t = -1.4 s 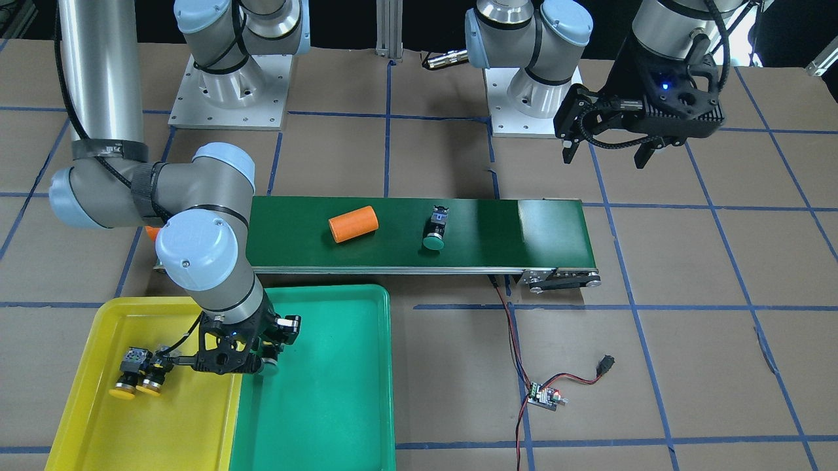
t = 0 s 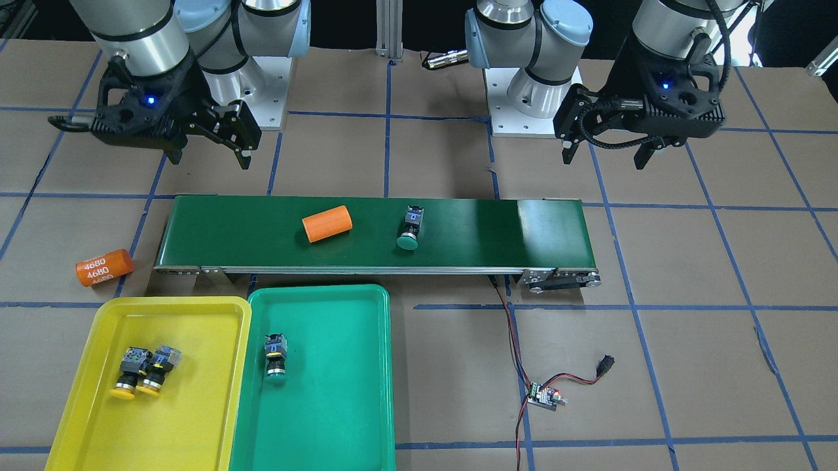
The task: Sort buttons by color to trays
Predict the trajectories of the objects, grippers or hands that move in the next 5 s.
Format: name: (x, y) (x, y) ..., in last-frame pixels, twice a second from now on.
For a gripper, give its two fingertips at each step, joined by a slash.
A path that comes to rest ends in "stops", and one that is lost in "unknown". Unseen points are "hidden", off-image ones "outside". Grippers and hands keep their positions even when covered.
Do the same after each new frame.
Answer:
plain orange cylinder: (327, 224) (318, 224) (309, 224) (300, 223) (292, 222) (283, 222) (274, 222) (265, 222) (256, 222) (247, 222) (239, 222)
green push button: (410, 228) (401, 228) (393, 228) (385, 228) (377, 228) (368, 228) (360, 228) (351, 228) (343, 228) (335, 228) (326, 228)
robot's right gripper: (244, 163)/(181, 158) (248, 148)/(187, 143) (248, 149)/(188, 143) (248, 149)/(189, 143) (251, 148)/(192, 142) (254, 148)/(196, 142) (259, 146)/(203, 140) (263, 147)/(207, 142) (268, 161)/(215, 156) (281, 175)/(229, 169) (312, 185)/(262, 179)

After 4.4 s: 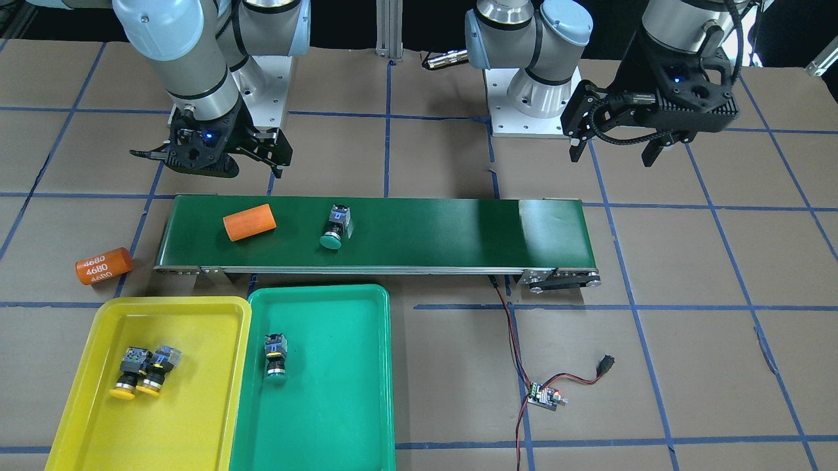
plain orange cylinder: (249, 222) (240, 222) (232, 222) (226, 222) (219, 221) (212, 221) (201, 221) (191, 221) (180, 221) (170, 220) (149, 227)
green push button: (337, 228) (328, 228) (320, 228) (313, 228) (307, 229) (300, 236) (296, 280) (292, 323) (288, 364) (293, 367) (296, 369)
robot's right gripper: (277, 172)/(224, 166) (305, 183)/(254, 177) (333, 192)/(285, 185) (337, 197)/(291, 190) (337, 209)/(292, 203) (321, 210)/(289, 205) (300, 217)/(283, 214) (300, 257)/(281, 255) (307, 342)/(287, 340) (312, 353)/(276, 348) (306, 298)/(248, 290)

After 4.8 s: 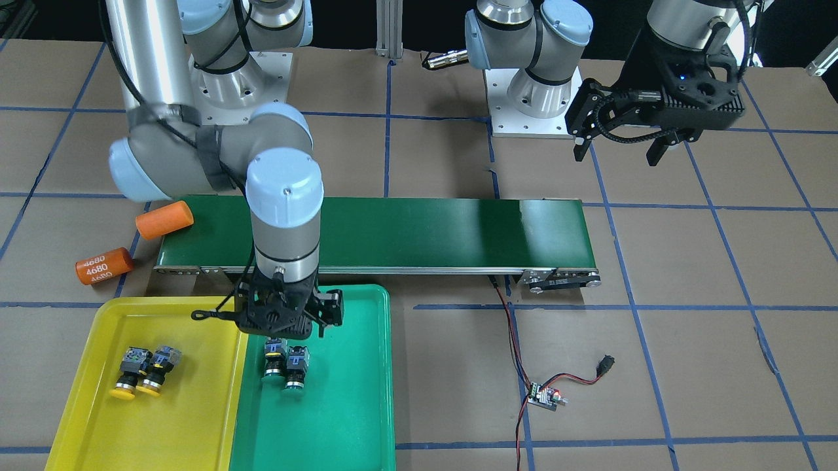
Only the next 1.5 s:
plain orange cylinder: (164, 220) (120, 239) stops
robot's right gripper: (316, 329)/(260, 322) (292, 234)/(231, 224) (262, 156)/(201, 146) (224, 134)/(163, 124)

